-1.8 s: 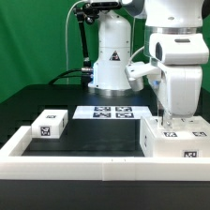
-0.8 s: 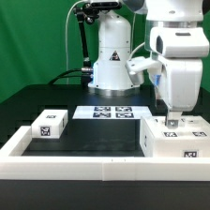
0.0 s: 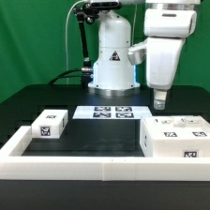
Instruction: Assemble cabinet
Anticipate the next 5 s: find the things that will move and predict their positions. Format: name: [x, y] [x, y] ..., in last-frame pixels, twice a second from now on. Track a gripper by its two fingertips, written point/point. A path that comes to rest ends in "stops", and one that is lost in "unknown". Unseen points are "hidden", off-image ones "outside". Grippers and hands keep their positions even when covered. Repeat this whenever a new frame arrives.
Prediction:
gripper: [160, 106]/[164, 94] [152, 107]/[180, 100] [153, 107]/[193, 105] [157, 108]/[197, 108] [161, 111]/[200, 109] [159, 114]/[198, 112] [151, 118]/[189, 116] [150, 134]/[188, 132] [148, 135]/[186, 133] [152, 136]/[190, 133] [159, 136]/[175, 135]

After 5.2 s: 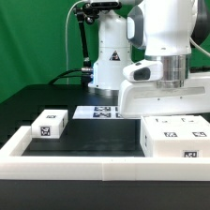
white cabinet body with doors: [181, 138] [181, 136] [181, 129] [179, 129] [177, 125] [176, 122] [179, 120] [183, 125] stops
gripper: [163, 136]/[173, 135] [163, 136]/[173, 135] [166, 111]/[175, 110] [165, 110]/[174, 109] [165, 101]/[174, 101] [168, 86]/[176, 86] [169, 85]/[174, 85] [173, 79]/[176, 79] [173, 79]/[176, 79] [154, 81]/[194, 78] [127, 91]/[166, 89]

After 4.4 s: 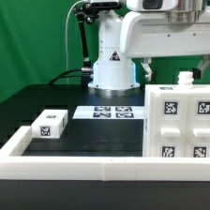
white rectangular cabinet top: [50, 123] [50, 123] [50, 123] [50, 123] [50, 123] [50, 123] [50, 123] [50, 123] [50, 123] [54, 124] [67, 111]
gripper: [156, 80]/[193, 78] [136, 89]/[176, 87] [108, 92]/[147, 91] [73, 93]/[112, 91] [40, 98]/[79, 96] [24, 104]/[63, 103] [28, 108]/[66, 107] [33, 115]/[70, 115] [31, 123]/[67, 122] [38, 125]/[63, 124] [41, 125]/[66, 124]

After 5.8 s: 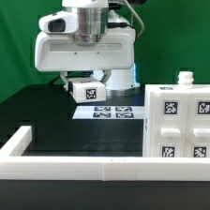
white rectangular cabinet top: [87, 90] [125, 54] [162, 40] [174, 44] [183, 53] [190, 62] [194, 64] [194, 65] [190, 69] [189, 72] [189, 72]
gripper: [71, 90]/[97, 89] [110, 51]/[139, 51] [151, 38]/[184, 39] [153, 43]/[185, 45] [164, 55]/[199, 57] [167, 61]/[201, 63] [172, 63]/[206, 65] [172, 64]/[206, 65] [167, 67]/[201, 68] [166, 71]/[200, 72] [167, 71]/[200, 72]

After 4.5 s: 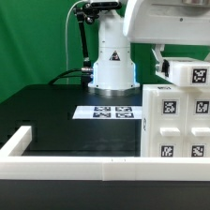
white cabinet body with doors: [182, 126] [182, 126] [183, 127] [186, 126] [188, 125] [188, 125] [186, 126] stops
white rectangular cabinet top: [189, 72] [189, 72] [190, 72] [191, 70] [191, 68] [193, 69] [190, 71] [186, 73] stops
gripper: [166, 71]/[200, 72] [167, 71]/[200, 72] [167, 71]/[201, 72] [173, 69]/[206, 76] [186, 68]/[208, 75] [192, 68]/[204, 76] [191, 69]/[194, 77] [197, 68]/[203, 78] [199, 57]/[208, 66] [200, 54]/outside [192, 55]/outside

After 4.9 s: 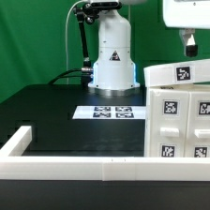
white cabinet body with doors: [184, 127] [184, 127] [184, 127] [184, 127] [184, 127] [185, 126] [186, 126] [185, 126] [187, 125] [188, 126] [189, 125]
white rectangular cabinet top: [186, 73] [186, 73] [186, 73] [186, 73] [186, 73] [186, 72] [188, 72] [188, 72] [189, 73] [192, 74] [192, 74]
gripper: [195, 56]/outside [185, 57]/outside [183, 58]/outside [189, 61]/outside [193, 61]/outside [188, 75]/[201, 66] [187, 76]/[198, 70] [184, 76]/[200, 71] [177, 75]/[207, 73] [174, 75]/outside [176, 74]/[208, 76]

